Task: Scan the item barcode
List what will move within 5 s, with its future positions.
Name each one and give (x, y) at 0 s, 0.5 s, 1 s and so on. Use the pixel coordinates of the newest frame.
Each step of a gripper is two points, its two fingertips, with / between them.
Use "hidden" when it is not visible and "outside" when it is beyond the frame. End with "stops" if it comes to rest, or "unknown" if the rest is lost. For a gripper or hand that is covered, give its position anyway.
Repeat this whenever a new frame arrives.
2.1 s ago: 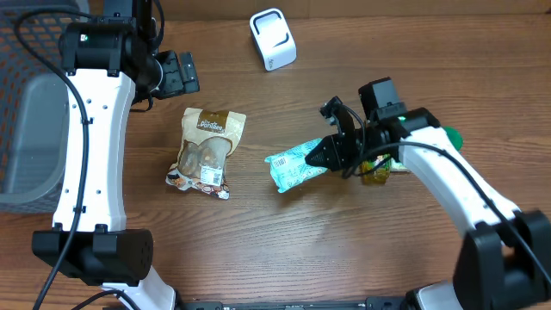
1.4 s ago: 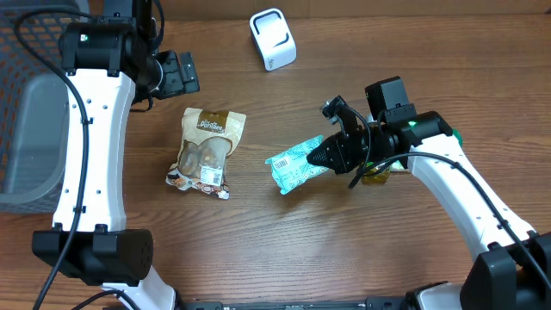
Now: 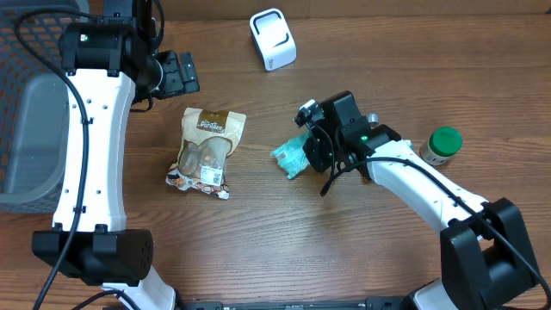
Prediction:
teal packet: (300, 154) (297, 55) (287, 26) (279, 28) (283, 21) (285, 12) (283, 20) (278, 29) (275, 34) (274, 36) hidden
robot's right gripper: (310, 147)/(310, 147) (315, 53)/(315, 53) (297, 40)/(297, 40) (287, 28)/(287, 28) (285, 14)/(285, 14) (293, 13)/(293, 13) (293, 23)/(293, 23) (285, 34)/(285, 34) (279, 47)/(279, 47) (280, 41)/(280, 41) (296, 115)/(296, 115)

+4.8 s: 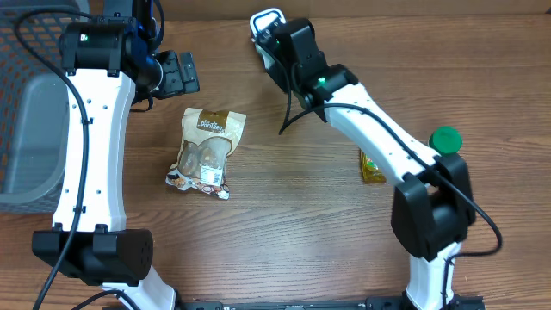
teal packet: hidden (302, 154) (308, 156) (310, 155) (320, 157) (335, 157) stops
robot's right gripper: (289, 66)/(289, 66) (309, 147)/(309, 147) (303, 127)/(325, 124) (287, 144)/(290, 144) (318, 163)/(324, 163) (326, 156)/(340, 157) (291, 150)/(328, 155) stops

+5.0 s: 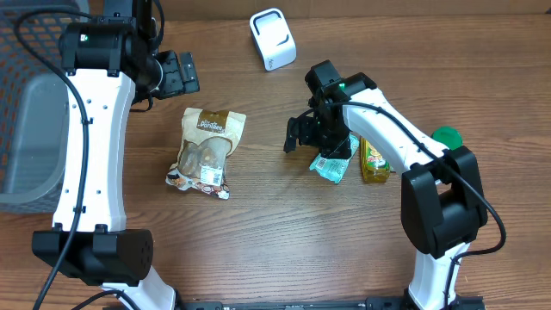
beige and brown snack pouch: (207, 152) (207, 152) (207, 152) (207, 152) (207, 152) (207, 153) (207, 153) (230, 154) (265, 156) stops
robot's right gripper: (291, 150)/(327, 156) (291, 150)/(327, 156) (290, 150)/(327, 155) (279, 148)/(301, 152) (231, 145)/(231, 145) (218, 126)/(218, 126) (233, 137)/(233, 137) (259, 145)/(259, 145) (305, 160)/(305, 160) (298, 162)/(316, 161) (283, 151)/(320, 149)

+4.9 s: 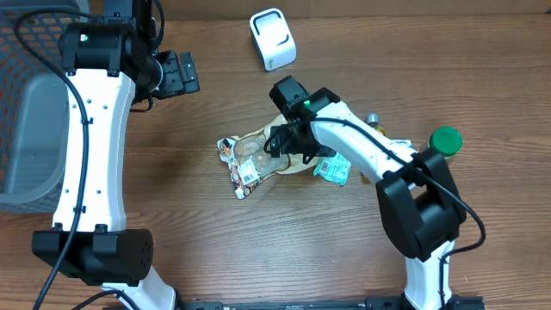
robot's left gripper: (144, 97)/(191, 84) (144, 97)/(191, 84) (144, 97)/(191, 84) (144, 97)/(191, 84) (144, 97)/(191, 84) (145, 97)/(192, 84) (145, 97)/(193, 84) (145, 97)/(193, 84) (164, 113)/(209, 98) (191, 149)/(233, 138) (223, 145)/(223, 145)
robot's right gripper: (284, 152)/(321, 150) (282, 149)/(319, 148) (281, 148)/(319, 146) (281, 148)/(318, 146) (281, 148)/(319, 146) (280, 147)/(318, 145) (280, 146)/(317, 145) (280, 146)/(317, 145) (279, 144)/(316, 143) (281, 143)/(318, 142) (274, 143)/(310, 139)

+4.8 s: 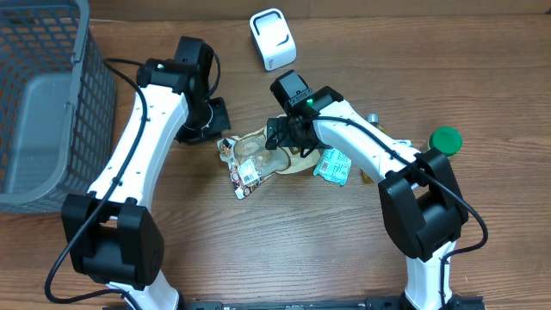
beige and brown snack pouch: (267, 156) (267, 156) (267, 156) (266, 156) (263, 155) (258, 156) (253, 157) (248, 157) (246, 158) (243, 162) (247, 163)
robot's left gripper: (216, 136)/(217, 136) (225, 152)/(225, 152) (233, 165)/(233, 165) (232, 170)/(232, 170) (230, 172)/(230, 172) (229, 172)/(229, 172) (228, 173)/(228, 173) (227, 173)/(227, 173) (227, 173)/(227, 173) (213, 151)/(213, 151) (154, 137)/(193, 121)
robot's right gripper: (279, 142)/(316, 141) (280, 134)/(316, 132) (280, 136)/(314, 134) (274, 136)/(308, 134) (272, 143)/(305, 141) (252, 150)/(281, 149) (250, 154)/(271, 155) (246, 156)/(259, 156) (250, 157)/(254, 157) (251, 163)/(254, 162) (261, 163)/(264, 163)

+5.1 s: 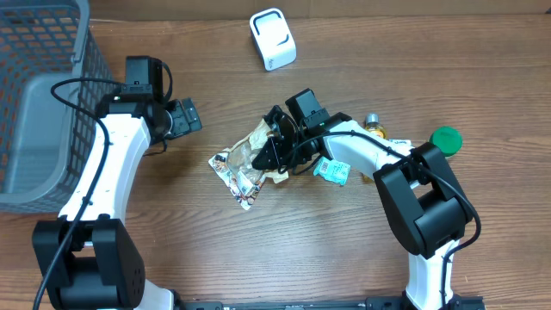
beige and brown snack pouch: (249, 163) (249, 163) (249, 164) (249, 164) (249, 164) (249, 163) (246, 156) (244, 146) (250, 141) (258, 126) (257, 66)
robot's right gripper: (261, 163)/(264, 163) (262, 163)/(264, 163) (262, 163)/(264, 163) (262, 163)/(264, 163) (262, 163)/(263, 163) (263, 163)/(264, 163) (263, 160)/(264, 160) (258, 146)/(258, 146) (260, 146)/(260, 146) (277, 134)/(277, 134) (278, 57)/(278, 57)

